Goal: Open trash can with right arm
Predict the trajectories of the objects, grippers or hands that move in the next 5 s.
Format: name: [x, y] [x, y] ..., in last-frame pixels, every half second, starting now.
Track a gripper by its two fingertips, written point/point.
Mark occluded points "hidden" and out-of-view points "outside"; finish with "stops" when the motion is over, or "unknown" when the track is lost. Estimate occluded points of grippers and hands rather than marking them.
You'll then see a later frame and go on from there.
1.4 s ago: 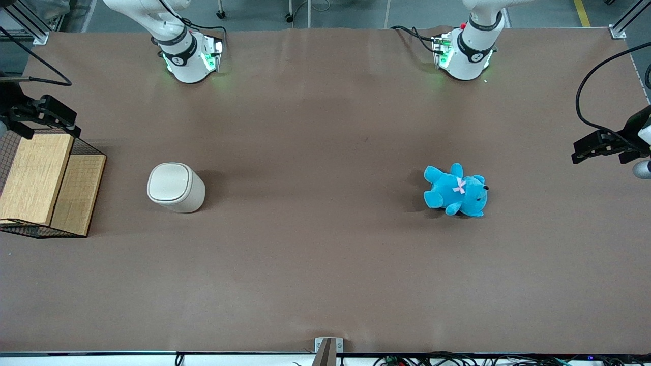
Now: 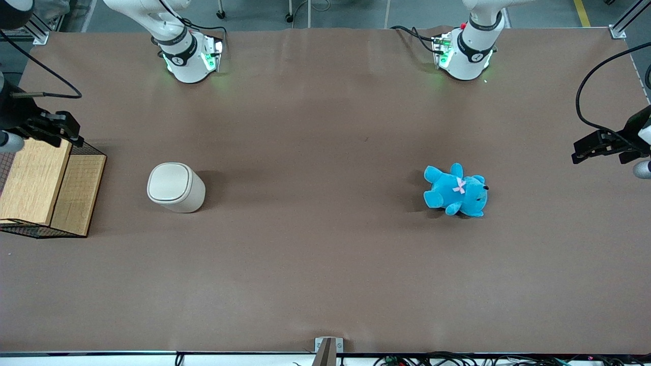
gripper: [61, 144]/[83, 143] [103, 154]/[104, 154] [135, 163]/[135, 163] [155, 173]/[156, 173] [168, 177]/[168, 177] [174, 178]/[174, 178] [179, 178]/[179, 178] [180, 180]/[181, 180] [158, 171]/[160, 171] [111, 171]/[137, 169] [30, 150]/[73, 149]

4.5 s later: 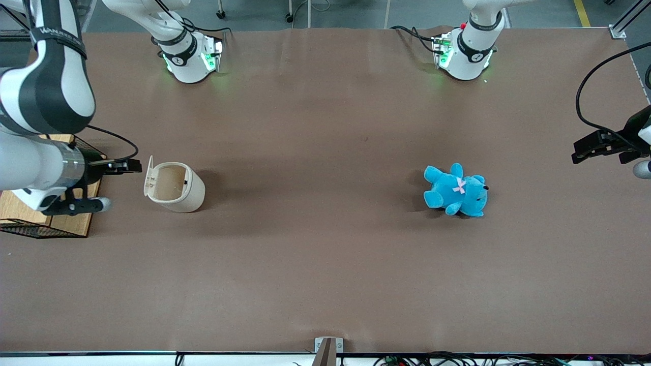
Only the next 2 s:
gripper: [115, 170]/[140, 168] [34, 154]/[76, 152] [36, 146]/[78, 144] stops

